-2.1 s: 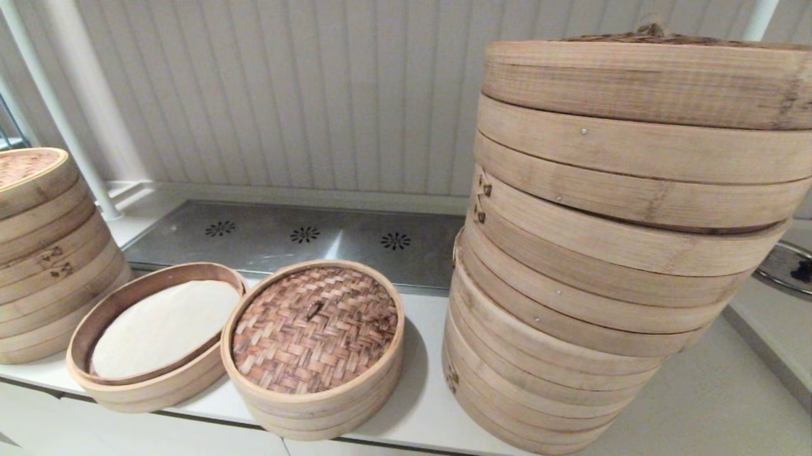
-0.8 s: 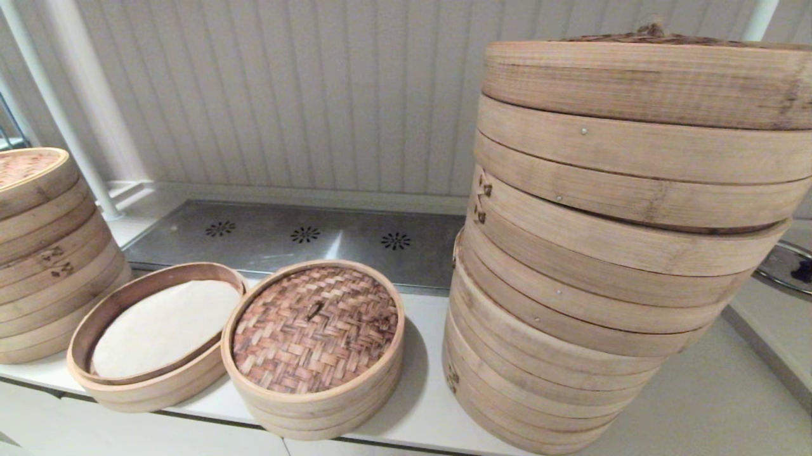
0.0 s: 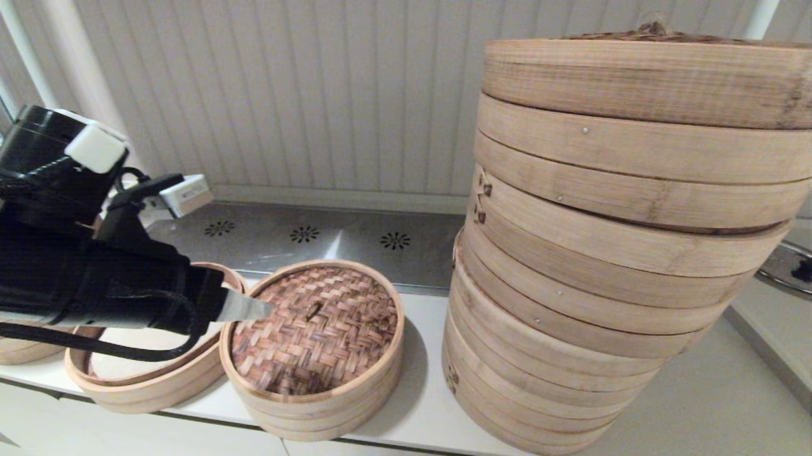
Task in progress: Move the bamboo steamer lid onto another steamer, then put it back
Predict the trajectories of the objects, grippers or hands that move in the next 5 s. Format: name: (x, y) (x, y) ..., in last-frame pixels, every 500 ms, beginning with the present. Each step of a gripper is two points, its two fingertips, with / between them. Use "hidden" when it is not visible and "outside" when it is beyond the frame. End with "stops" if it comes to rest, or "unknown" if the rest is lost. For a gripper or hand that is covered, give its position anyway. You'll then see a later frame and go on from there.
woven bamboo steamer lid: (313, 337) (313, 337) (313, 337) (313, 337) (313, 337) (313, 337) (313, 337) (312, 317) (297, 312) (264, 306) (226, 305)
robot's left gripper: (225, 299)/(268, 307) (261, 286)/(317, 300) (277, 290)/(335, 305) (286, 291)/(343, 306) (289, 296)/(343, 310) (314, 304)/(314, 304) (313, 301)/(315, 301) (313, 282)/(315, 282) (301, 276)/(303, 277) (264, 268)/(266, 268) (230, 266)/(232, 266)

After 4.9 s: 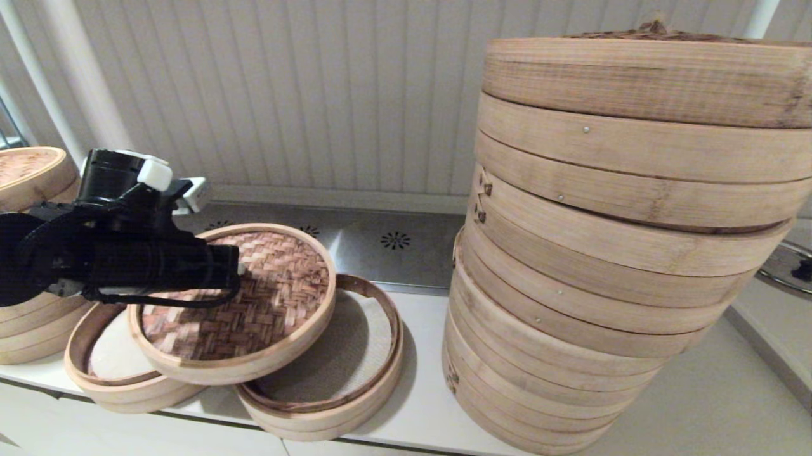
woven bamboo steamer lid: (232, 304) (190, 310) (161, 314) (151, 316) (141, 318) (135, 318) (137, 316) (137, 313) (144, 315) (148, 317) (150, 320)
robot's left gripper: (236, 266)/(238, 266) (192, 276)/(194, 276) (165, 278)/(167, 277) (138, 280)/(140, 279) (135, 291)/(137, 290) (133, 294)/(135, 293) (136, 289)/(138, 289) (135, 281)/(137, 281) (145, 279)/(147, 278) (150, 284)/(152, 283) (150, 289)/(152, 288)

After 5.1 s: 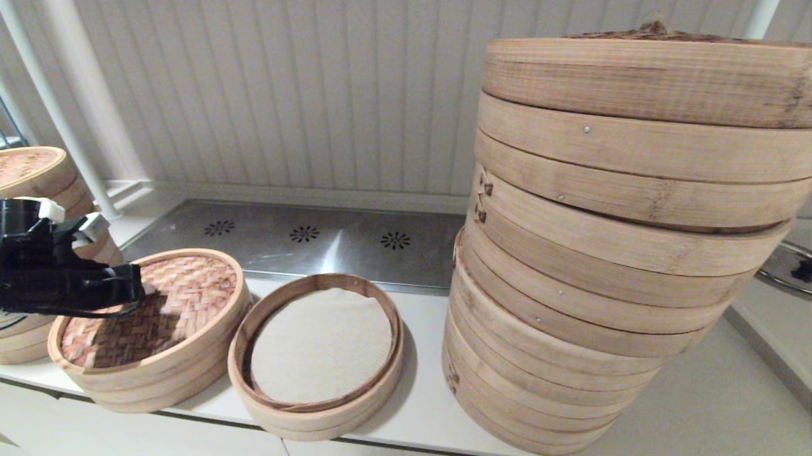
robot's left gripper: (150, 289)/(152, 288) (145, 290)/(158, 287) (123, 279)/(166, 270) (73, 249)/(135, 236) (14, 282)/(64, 274) (26, 423)/(27, 424) outside outside outside outside outside

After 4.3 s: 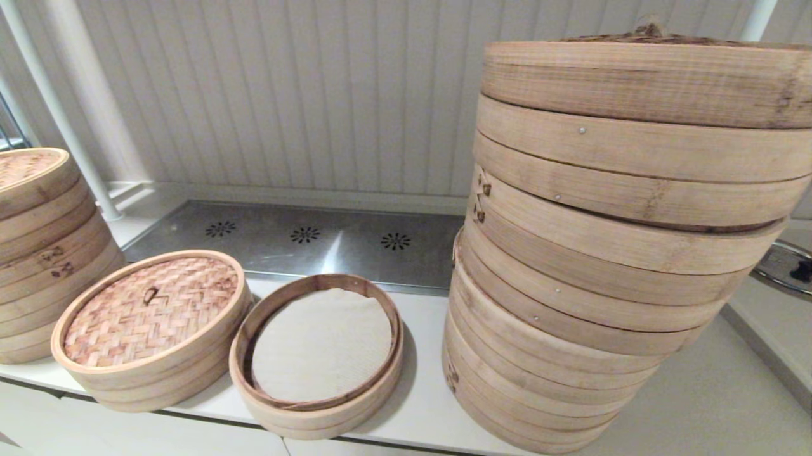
robot's left gripper: outside outside outside outside outside outside outside outside outside (54, 315)/(56, 314) (56, 329)/(98, 315)

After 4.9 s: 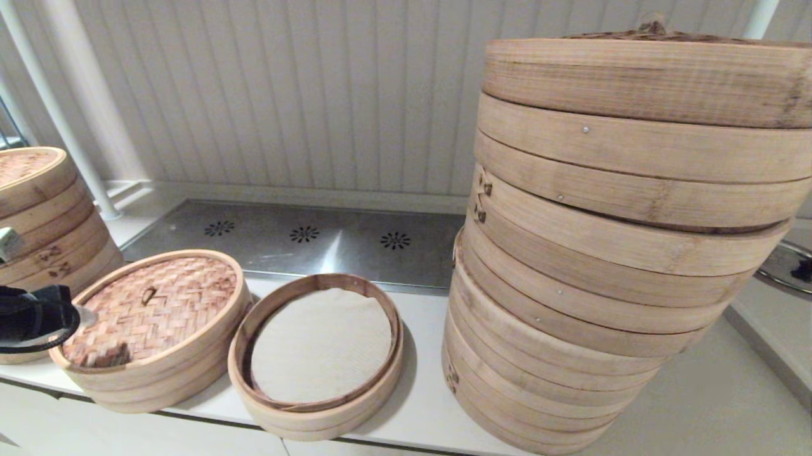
robot's left gripper: (56, 329)/(93, 317) (71, 324)/(130, 305) (103, 311)/(166, 291) (112, 308)/(166, 292) (142, 291)/(143, 291) (144, 290)/(145, 290) (142, 286)/(143, 286) (126, 294)/(161, 284) (125, 298)/(178, 284) (123, 300)/(183, 286) (117, 300)/(181, 293)

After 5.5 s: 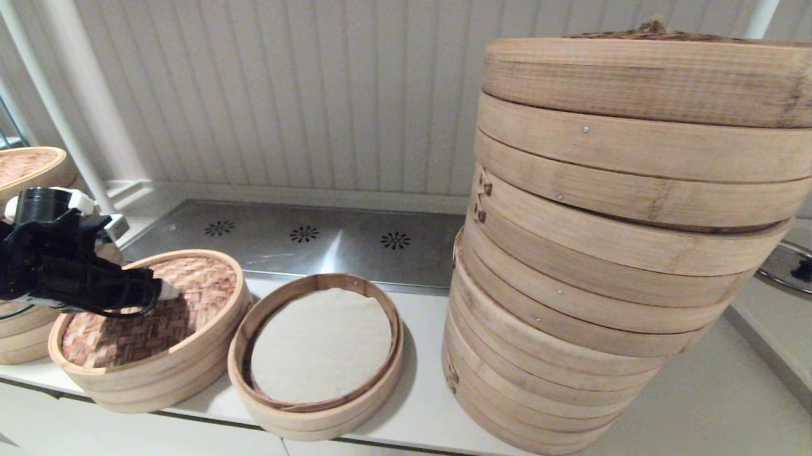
woven bamboo steamer lid: (150, 320) (150, 320) (150, 320) (145, 315) (141, 305) (148, 295) (181, 284) (225, 282) (261, 290) (286, 306) (303, 312)
robot's left gripper: (119, 300)/(176, 294) (147, 297)/(149, 297) (148, 295)/(149, 295) (144, 285)/(146, 285) (139, 275)/(141, 275) (144, 264)/(146, 264) (181, 253)/(183, 253) (223, 247)/(224, 247) (259, 257)/(261, 257) (287, 273)/(289, 273) (300, 279)/(301, 279)

